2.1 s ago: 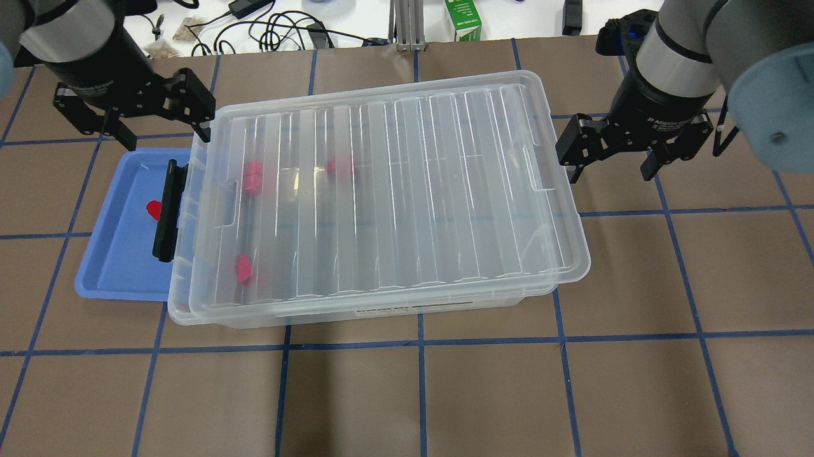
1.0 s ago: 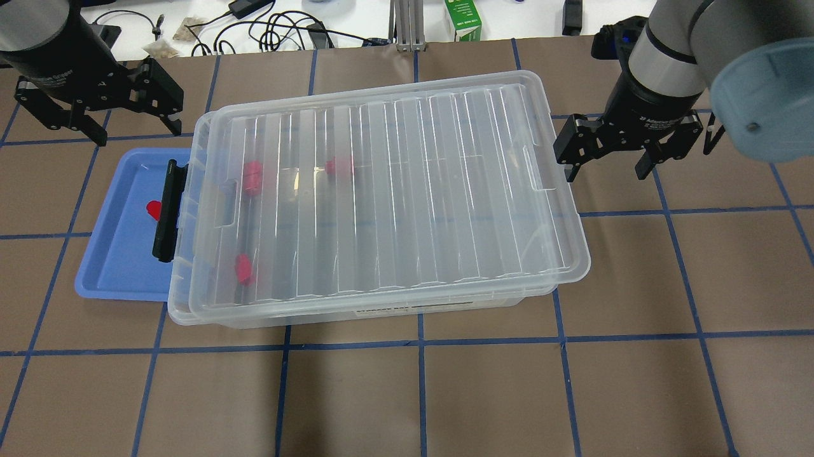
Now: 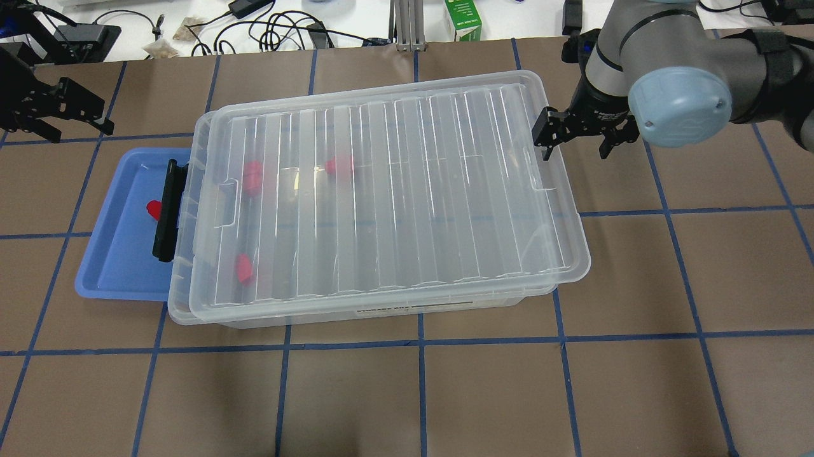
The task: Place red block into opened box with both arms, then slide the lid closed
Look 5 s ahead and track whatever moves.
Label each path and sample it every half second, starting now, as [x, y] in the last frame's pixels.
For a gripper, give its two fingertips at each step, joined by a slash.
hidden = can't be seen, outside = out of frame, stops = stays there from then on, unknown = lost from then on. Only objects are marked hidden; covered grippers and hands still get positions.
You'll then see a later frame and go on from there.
clear plastic lid: [384, 193] [405, 191] [427, 189] [451, 187] [470, 185] [487, 185] stops
red block: [155, 209] [155, 209] [155, 209] [155, 209] [155, 209] [150, 206] [162, 200] [195, 193] [229, 187] [242, 195] [247, 207]
robot's left gripper: [63, 139]/[112, 131] [81, 157]/[125, 150] [108, 186]/[149, 172] [132, 207]/[170, 188] [132, 217]/[169, 199] [148, 214]/[164, 206] [115, 181]/[131, 173] [130, 127]/[151, 121] [221, 168]/[241, 165] [240, 195]/[259, 192] [245, 201]/[271, 196]
robot's right gripper: [547, 156]/[600, 154] [562, 153]/[615, 153] [588, 149]/[641, 150] [613, 147]/[667, 148] [638, 147]/[693, 146] [651, 148]/[707, 145] [652, 146]/[709, 142] [660, 143]/[722, 140] [682, 149]/[754, 146] [682, 160]/[754, 157] [681, 162]/[752, 160]

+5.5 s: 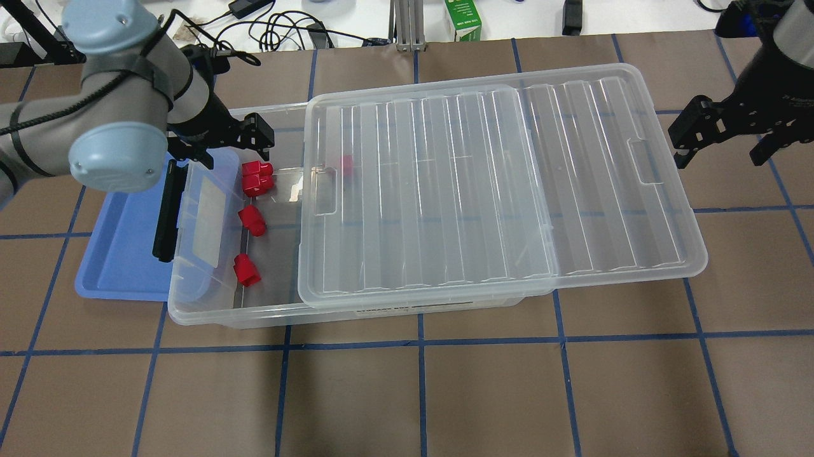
clear plastic lid: [490, 185] [490, 185] [490, 185] [490, 185] [490, 185] [490, 185] [486, 186] [467, 189] [433, 190] [399, 192] [381, 194]
robot's left gripper: [214, 163]/[265, 155] [194, 127]/[252, 119] [202, 131]/[264, 129] [186, 124]/[250, 121] [162, 137]/[227, 131] stops
robot's right gripper: [680, 162]/[751, 160] [679, 160]/[751, 157] [671, 159]/[741, 156] [692, 150]/[756, 149] [697, 150]/[757, 146] [689, 160]/[746, 158] [676, 175]/[732, 174] [657, 178]/[711, 178] [618, 177]/[673, 178] [582, 177]/[637, 179] [568, 180]/[623, 181]

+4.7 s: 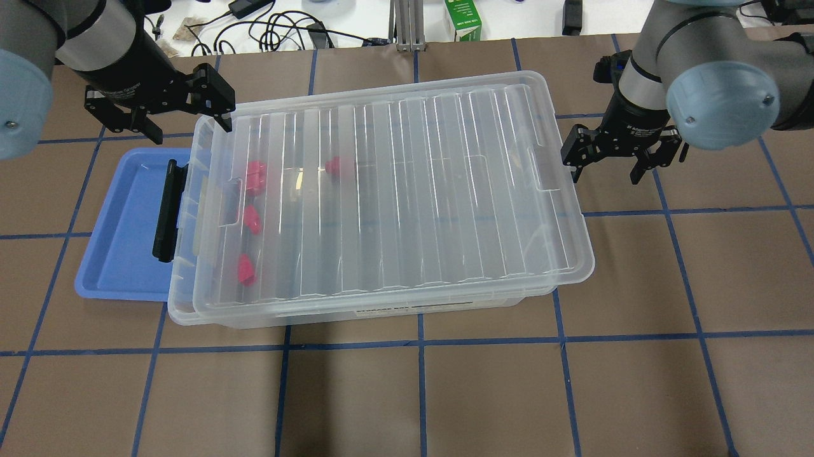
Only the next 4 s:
robot's right gripper: [576, 178]/[631, 180] [566, 181]/[621, 182] [564, 181]/[619, 182] [563, 181]/[618, 181] [565, 171]/[620, 171] [584, 133]/[648, 134] [589, 139]/[661, 143] [578, 152]/[649, 154] [578, 158]/[649, 159]

